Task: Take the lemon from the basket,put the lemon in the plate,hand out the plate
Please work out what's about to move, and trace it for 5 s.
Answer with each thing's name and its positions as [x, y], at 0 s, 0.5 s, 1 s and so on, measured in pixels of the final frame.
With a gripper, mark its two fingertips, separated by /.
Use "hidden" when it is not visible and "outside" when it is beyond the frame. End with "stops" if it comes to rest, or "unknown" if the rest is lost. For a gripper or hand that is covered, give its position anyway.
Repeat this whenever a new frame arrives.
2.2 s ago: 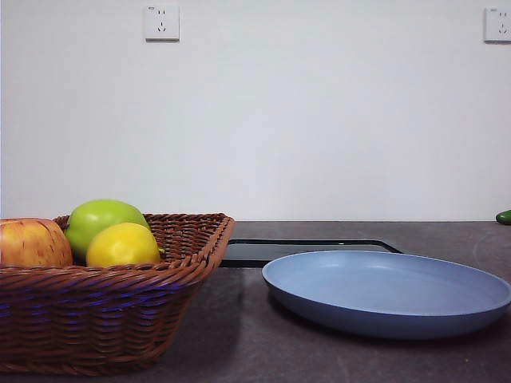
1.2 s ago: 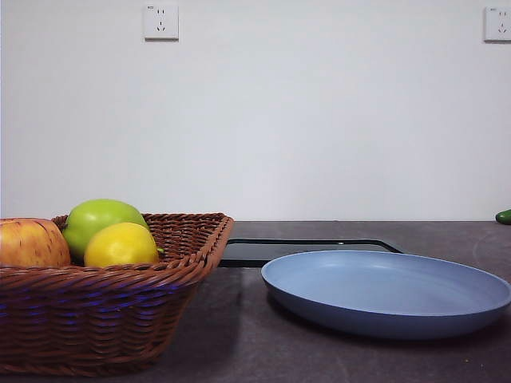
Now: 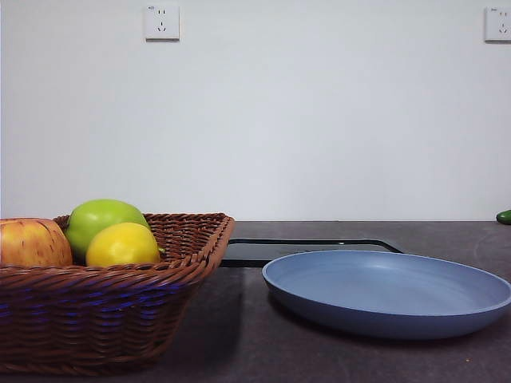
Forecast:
yellow lemon: [123, 254] [123, 254] [123, 254] [123, 254] [123, 254] [123, 254] [114, 253] [180, 172] [304, 84] [332, 162] [339, 182]
blue plate: [387, 294] [387, 294] [387, 294] [397, 251] [403, 207] [404, 183] [404, 182] [414, 199] [361, 207] [344, 202] [343, 211]
left gripper: outside [11, 49]/[18, 42] [11, 49]/[18, 42] [4, 64]/[32, 25] [35, 136]/[85, 95] [74, 218]/[140, 203] [80, 264]/[158, 262] [157, 191]/[218, 180] [286, 118]/[348, 88] [302, 172]/[374, 164] [304, 157]/[373, 136]
right gripper: outside [490, 245]/[509, 255] [482, 288]/[494, 297] [493, 244]/[500, 251] [500, 200]/[506, 207] [503, 176]/[509, 183] [503, 175]/[509, 182] [509, 186]/[509, 193] [458, 205]/[464, 210] [444, 202]/[450, 207] [440, 204]/[446, 208]

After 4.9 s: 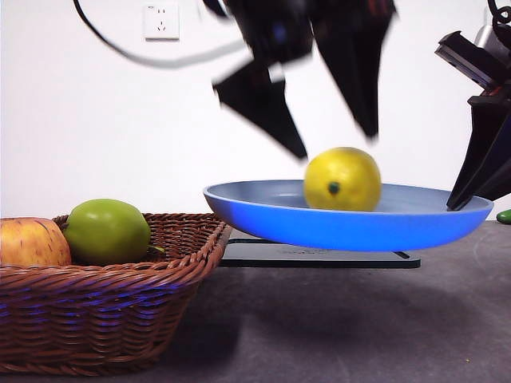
yellow lemon: [343, 183] [321, 190] [287, 230] stops
blue plate: [348, 215] [326, 208] [318, 240] stops
left gripper: [304, 157]/[373, 136] outside outside outside outside [62, 58]/[68, 53] [52, 66]/[58, 59] outside outside outside outside
right gripper: [450, 208]/[456, 213] [405, 198]/[411, 202] [382, 231]/[391, 236] [389, 198]/[408, 207] [442, 48]/[446, 49] [453, 36]/[457, 42] [455, 56]/[459, 63] [456, 60]/[460, 67] stops

